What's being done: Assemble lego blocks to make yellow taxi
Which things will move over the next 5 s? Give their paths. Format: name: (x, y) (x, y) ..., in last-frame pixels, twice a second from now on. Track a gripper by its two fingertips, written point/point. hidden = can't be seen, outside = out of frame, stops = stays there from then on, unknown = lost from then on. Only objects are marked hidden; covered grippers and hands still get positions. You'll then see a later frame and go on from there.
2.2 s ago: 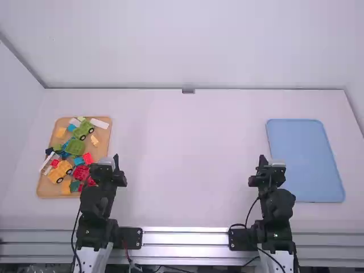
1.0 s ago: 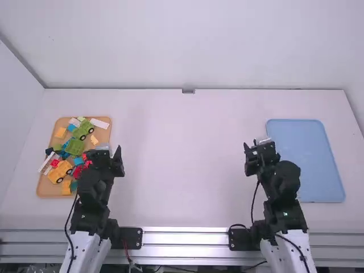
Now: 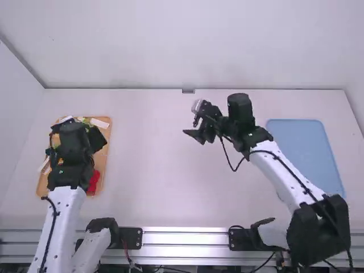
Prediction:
yellow sloped lego brick: hidden hidden (61, 133) (61, 133) (61, 133) (61, 133) (61, 133) (61, 133) (61, 131) (62, 128) (63, 125)
small red lego brick: hidden hidden (55, 163) (55, 163) (55, 163) hidden hidden hidden hidden hidden (47, 142)
long white lego piece: (49, 163) (49, 163) (49, 163) hidden hidden hidden hidden hidden hidden hidden (39, 105)
dark green lego brick: (49, 151) hidden hidden hidden hidden hidden hidden hidden hidden hidden (45, 100)
robot's left gripper: (71, 143)/(95, 131) (44, 166)/(63, 144) (40, 172)/(57, 151) (54, 177)/(66, 156) (62, 180)/(58, 160) (65, 180)/(54, 165) (68, 174)/(57, 160) (71, 176)/(59, 161) (68, 175)/(56, 161) (70, 175)/(60, 164) (73, 177)/(60, 164)
robot's right gripper: (184, 130)/(193, 111) (160, 133)/(162, 108) (151, 133)/(151, 108) (150, 131)/(151, 107) (156, 127)/(157, 103) stops

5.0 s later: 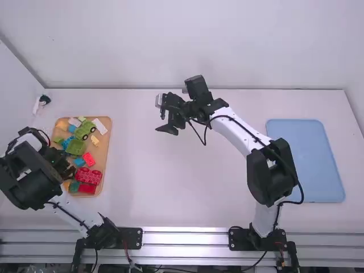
yellow lego car base: (61, 169) (61, 169) (56, 166) (55, 163) (55, 166) hidden (56, 169) (57, 170) (57, 169) (54, 153) (89, 123)
long white lego piece: (39, 105) (42, 98) stops
dark green lego brick: (45, 100) (51, 92) stops
robot's left gripper: (73, 177)/(60, 164) (73, 179)/(61, 165) (54, 175)/(49, 156) (55, 180)/(57, 160) (60, 178)/(61, 162) (65, 178)/(60, 164) (60, 180)/(56, 166) (60, 179)/(57, 167) (61, 179)/(57, 170) (53, 171)/(54, 160) (85, 125)/(97, 118)
robot's right gripper: (157, 128)/(159, 105) (157, 128)/(159, 104) (157, 128)/(159, 105) (157, 128)/(159, 104) (157, 128)/(159, 105) (158, 128)/(160, 104) (159, 127)/(161, 104) (159, 127)/(161, 104) (159, 127)/(161, 104) (171, 120)/(175, 98) (186, 115)/(193, 93)

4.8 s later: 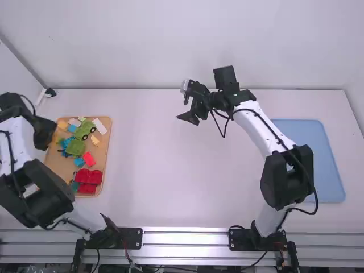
yellow lego car base: (50, 136) (134, 107) (176, 143) (187, 163) (188, 162) (187, 154) stops
robot's left gripper: (46, 145)/(52, 132) (125, 115)/(138, 118) (168, 138)/(172, 149) (182, 155)/(181, 167) (181, 149)/(181, 170) (140, 103)/(156, 117) (119, 105)/(139, 112) (100, 110)/(124, 106) (76, 127)/(97, 114) (48, 154)/(62, 133) (47, 147)/(62, 127)
robot's right gripper: (178, 116)/(184, 94) (206, 105)/(219, 87) (226, 120)/(244, 105) (227, 123)/(247, 109) (226, 122)/(246, 108) (206, 127)/(222, 107) (190, 124)/(203, 106) (190, 125)/(204, 108) (191, 125)/(205, 109) (180, 128)/(191, 108) (167, 135)/(174, 112)

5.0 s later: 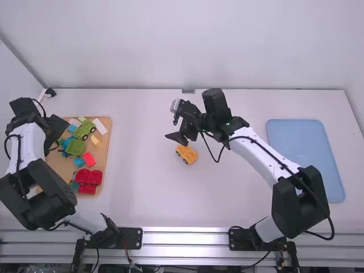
robot's left gripper: (47, 147)/(62, 127) (48, 140)/(64, 120) (40, 119)/(58, 101) (51, 124)/(68, 109) (51, 124)/(64, 111) (57, 131)/(67, 120) (58, 132)/(66, 123) (57, 135)/(64, 127) (57, 134)/(67, 125) (56, 133)/(65, 126) (59, 132)/(64, 128)
robot's right gripper: (167, 135)/(174, 112) (167, 136)/(174, 112) (169, 134)/(176, 110) (172, 131)/(180, 109) stops

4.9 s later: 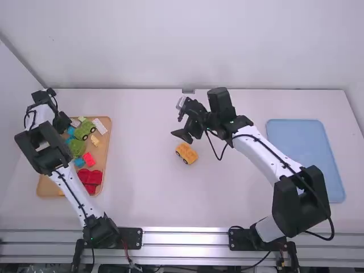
yellow sloped lego brick: hidden hidden hidden (149, 126) (172, 134) (173, 131) (174, 128) (179, 128) (194, 130) (206, 137) (214, 153)
robot's left gripper: (59, 132)/(65, 128) (62, 134)/(66, 131) (73, 102)/(79, 100) (153, 128)/(157, 133) (175, 131)/(176, 138) (177, 128)/(178, 135) (177, 128)/(178, 135) (177, 127)/(178, 134) (174, 119)/(179, 141) (165, 119)/(175, 135) (161, 115)/(174, 128)
robot's right gripper: (172, 132)/(182, 110) (174, 131)/(184, 109) (181, 126)/(193, 107) (180, 135)/(183, 112) (182, 141)/(178, 121) (174, 136)/(171, 119) (172, 133)/(171, 122) (172, 131)/(171, 123) (174, 120)/(175, 114) (213, 136)/(219, 133) (216, 154)/(222, 153)

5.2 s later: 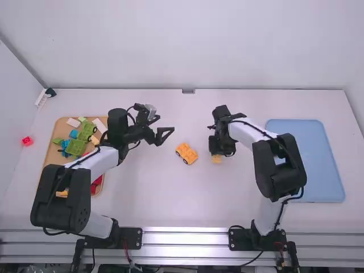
robot's left gripper: (160, 116)/(173, 128) (157, 117)/(171, 128) (156, 117)/(171, 128) (156, 117)/(171, 128) (156, 118)/(171, 128) (155, 116)/(171, 126) (161, 125)/(172, 142) (173, 128)/(177, 151) (182, 135)/(179, 156) (186, 141)/(178, 160) (189, 143)/(181, 162)
robot's right gripper: (213, 153)/(219, 153) (211, 152)/(216, 156) (215, 150)/(218, 156) (214, 152)/(216, 158) (215, 145)/(220, 164) (222, 115)/(238, 132) (229, 105)/(253, 101) (209, 133)/(215, 116) (209, 140)/(214, 116) (205, 157)/(210, 135) (205, 157)/(210, 136)

